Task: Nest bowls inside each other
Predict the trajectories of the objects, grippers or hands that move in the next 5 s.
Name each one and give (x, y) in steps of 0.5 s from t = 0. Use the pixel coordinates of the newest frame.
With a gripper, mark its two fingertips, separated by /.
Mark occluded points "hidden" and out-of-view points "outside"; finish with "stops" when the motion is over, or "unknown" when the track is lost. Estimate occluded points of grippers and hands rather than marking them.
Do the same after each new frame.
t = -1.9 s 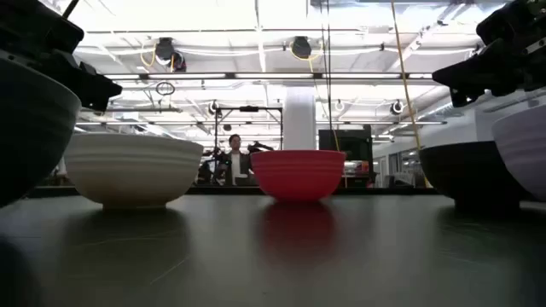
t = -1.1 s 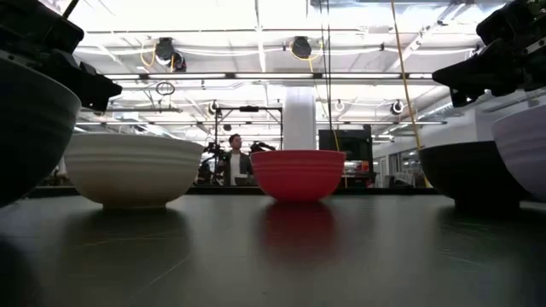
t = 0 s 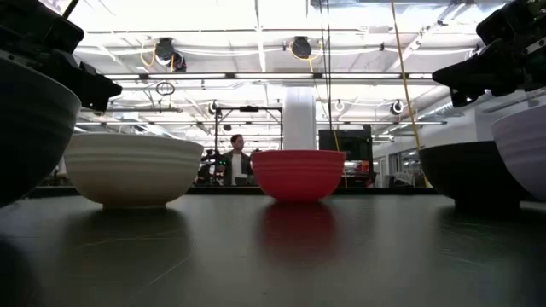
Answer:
left gripper: (121, 88)/(119, 91) (121, 88)/(119, 91) (121, 88)/(119, 91) (121, 88)/(119, 91) (121, 88)/(119, 91) (121, 88)/(119, 91) (121, 88)/(119, 91) (125, 65)/(124, 69) (127, 41)/(126, 45) (127, 36)/(126, 40) (127, 36)/(126, 40)
right gripper: (433, 74)/(433, 78) (433, 74)/(433, 78) (433, 74)/(433, 78) (433, 74)/(433, 78) (433, 74)/(433, 78) (433, 74)/(433, 78) (433, 74)/(433, 78) (433, 73)/(433, 77) (431, 50)/(431, 54) (433, 31)/(432, 35) (433, 49)/(432, 52)

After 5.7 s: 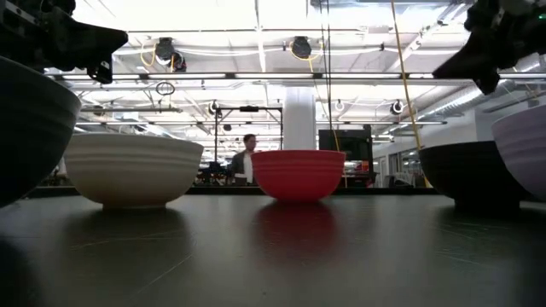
left gripper: (127, 36)/(126, 40) (127, 38)/(126, 42) (127, 46)/(126, 50) stops
right gripper: (433, 73)/(433, 77) (439, 107)/(440, 110) (466, 131)/(461, 131) (488, 154)/(472, 154) (497, 162)/(474, 162) (486, 170)/(464, 169) (491, 170)/(472, 170) (493, 172)/(480, 172) (492, 173)/(483, 173) (489, 174)/(484, 174) (483, 172)/(478, 172)

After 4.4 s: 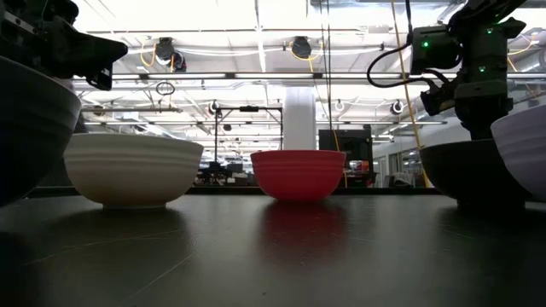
black bowl: (485, 172) (479, 172) (467, 171) (450, 156) (429, 109) (415, 78) (406, 67) (396, 54) (384, 36) (366, 28) (333, 26)
right gripper: (490, 174)/(485, 174) (485, 173)/(481, 173) (471, 169)/(467, 169) (457, 153)/(453, 153) (446, 114)/(443, 114) (435, 89)/(433, 91) (422, 83)/(420, 85) (407, 74)/(406, 77) (389, 58)/(388, 61) (370, 50)/(369, 53) (339, 49)/(338, 52)

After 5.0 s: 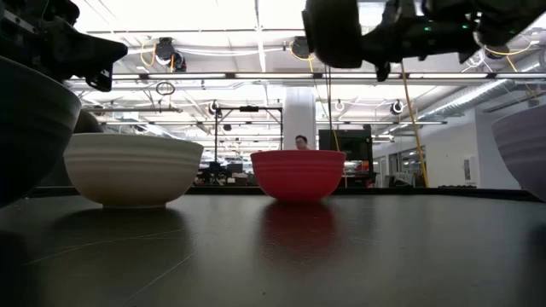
black bowl: (333, 26) (306, 46) (303, 69) (305, 85) (305, 98) (304, 109) (293, 102) (271, 103) (282, 100) (294, 111) (297, 123)
left gripper: (127, 48)/(126, 52) (126, 51)/(125, 55) (126, 51)/(125, 55) (126, 51)/(125, 55) (126, 53)/(125, 57) (126, 56)/(125, 60) (126, 58)/(125, 63) (125, 60)/(125, 65) (125, 62)/(125, 66) stops
right gripper: (339, 49)/(338, 52) (316, 67)/(315, 70) (316, 85)/(314, 88) (316, 97)/(314, 99) (310, 105)/(308, 106) (300, 108)/(298, 110) (294, 101)/(292, 103) (283, 108)/(281, 110) (288, 100)/(286, 101) (299, 109)/(298, 111) (307, 122)/(305, 124)

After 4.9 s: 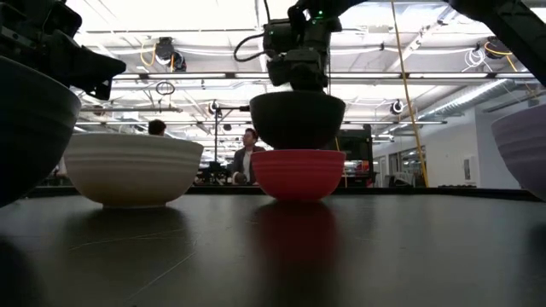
black bowl: (298, 120) (296, 136) (294, 138) (293, 140) (297, 147) (300, 155) (303, 159) stops
right gripper: (306, 119)/(305, 120) (309, 136)/(307, 137) (308, 137)/(307, 139) (308, 139)/(306, 141) (309, 143)/(307, 145) (311, 148)/(308, 149) (311, 148)/(308, 150) (311, 144)/(308, 146) (306, 135)/(303, 138) (313, 80)/(310, 83) (337, 63)/(334, 67)

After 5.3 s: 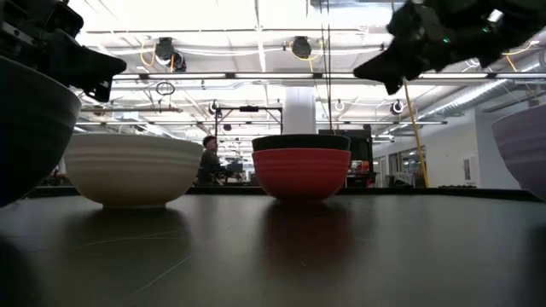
left gripper: (125, 62)/(125, 67) (125, 66)/(125, 70) (125, 66)/(125, 70) (125, 68)/(124, 72) (128, 63)/(127, 67) (131, 57)/(131, 61) (136, 63)/(136, 67) (142, 87)/(145, 89) (148, 111)/(154, 111) (125, 147)/(148, 148) (115, 165)/(146, 165)
right gripper: (357, 70)/(354, 73) (381, 88)/(376, 90) (388, 94)/(384, 96) (393, 66)/(389, 69) (410, 57)/(406, 60) (427, 48)/(423, 51) (438, 45)/(432, 48) (438, 50)/(432, 54) (438, 55)/(432, 59) stops

